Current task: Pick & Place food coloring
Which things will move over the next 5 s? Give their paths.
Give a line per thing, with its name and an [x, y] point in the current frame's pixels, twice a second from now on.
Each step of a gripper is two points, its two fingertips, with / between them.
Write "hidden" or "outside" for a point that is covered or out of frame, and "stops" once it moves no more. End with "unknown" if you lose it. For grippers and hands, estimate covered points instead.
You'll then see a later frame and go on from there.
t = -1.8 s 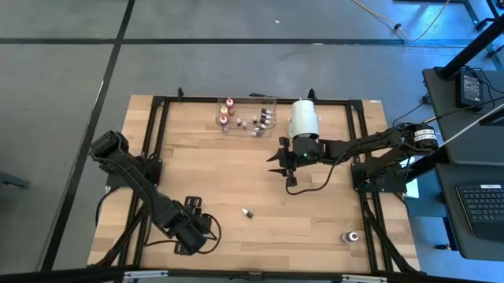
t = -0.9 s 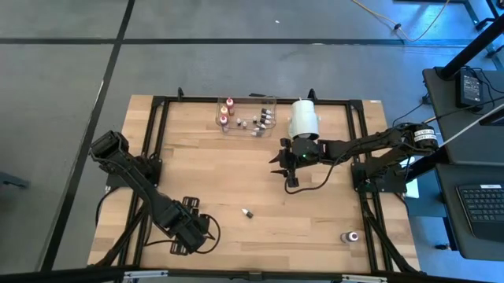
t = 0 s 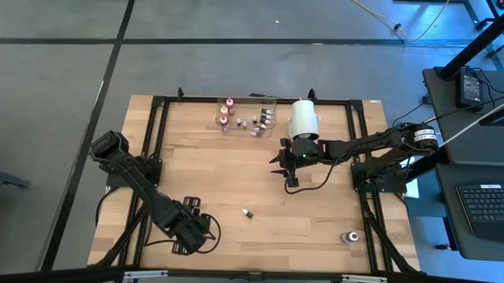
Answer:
robot's left gripper: [197, 221]/[194, 234] [195, 223]/[193, 233] [196, 223]/[195, 231] [210, 212]/[210, 218] [234, 153]/[237, 159] [233, 116]/[236, 121] [233, 119]/[236, 123] [232, 120]/[236, 125] [231, 113]/[235, 119] [254, 183]/[252, 191] [254, 208]/[250, 215]

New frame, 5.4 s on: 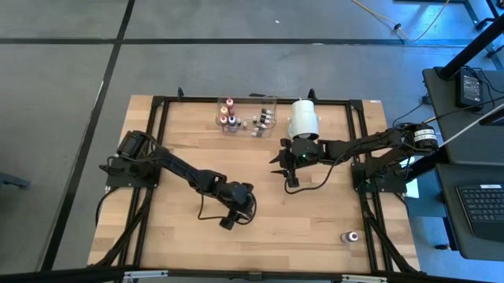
robot's left gripper: [252, 213]/[249, 220] [251, 214]/[247, 220] [247, 214]/[244, 220] [247, 216]/[242, 221] [246, 216]/[241, 221] [247, 214]/[241, 219] [245, 214]/[242, 217] [250, 197]/[249, 201] [254, 127]/[255, 130] [268, 113]/[269, 116] [270, 120]/[271, 124]

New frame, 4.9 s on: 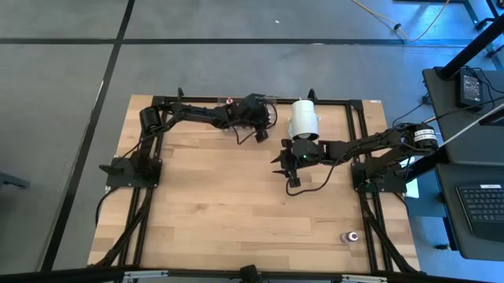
robot's left gripper: [270, 120]/[271, 124] [271, 120]/[272, 124] [275, 120]/[277, 125] [285, 140]/[285, 147] [289, 136]/[288, 143] stops
robot's right gripper: [273, 172]/[271, 163] [272, 172]/[271, 164] [290, 186]/[290, 178] [310, 217]/[313, 209] [313, 227]/[319, 214] [334, 233]/[343, 222] [346, 240]/[356, 231] [348, 239]/[358, 231] stops

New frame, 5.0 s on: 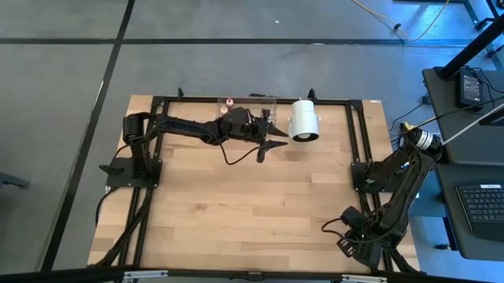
purple food coloring bottle: hidden hidden hidden [268, 170] [258, 177] stops
robot's left gripper: [289, 136]/[288, 143] [278, 141]/[276, 148] [256, 157]/[254, 164] [249, 156]/[247, 162] [239, 138]/[241, 144] [236, 141]/[237, 147] [236, 141]/[237, 147] [237, 149]/[237, 156] [252, 163]/[251, 170] [269, 164]/[267, 171] [265, 162]/[264, 175]
robot's right gripper: [350, 238]/[355, 233] [347, 227]/[352, 223] [316, 195]/[318, 189] [279, 168]/[278, 162] [260, 176]/[258, 170] [260, 180]/[257, 172] [261, 179]/[255, 168] [280, 180]/[277, 165] [292, 172]/[293, 157] [296, 175]/[296, 160] [296, 175]/[296, 160]

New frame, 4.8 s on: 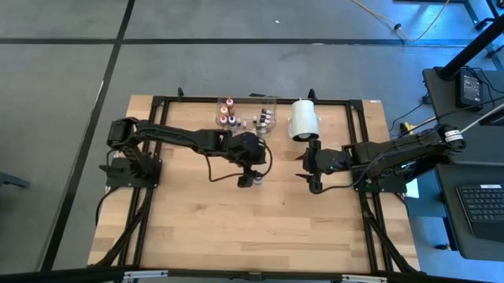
purple food coloring bottle: [258, 178] [258, 177] [258, 177] [258, 177] [258, 171] [258, 151] hidden hidden hidden hidden hidden
robot's left gripper: [266, 163]/[264, 175] [266, 166]/[265, 178] [262, 169]/[260, 180] [261, 170]/[260, 179] [260, 171]/[260, 177] [254, 132]/[256, 138] [237, 106]/[241, 110] [230, 105]/[234, 108] [230, 109]/[234, 112] stops

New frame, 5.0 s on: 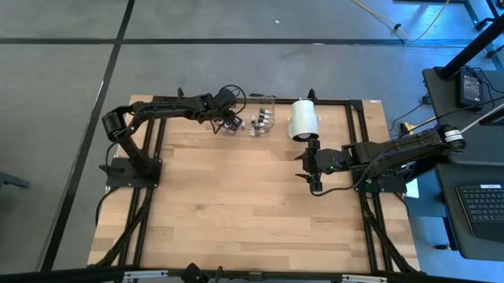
robot's left gripper: [227, 111]/[232, 114] [227, 110]/[232, 114] [230, 106]/[236, 110] [235, 105]/[240, 111] [216, 126]/[219, 133] [202, 131]/[204, 138] [194, 129]/[197, 135] stops
robot's right gripper: [295, 175]/[295, 160] [295, 175]/[295, 160] [295, 175]/[295, 160] [296, 175]/[296, 161] [307, 172]/[308, 158] [316, 168]/[316, 154] [323, 165]/[323, 152] [316, 166]/[317, 153] stops

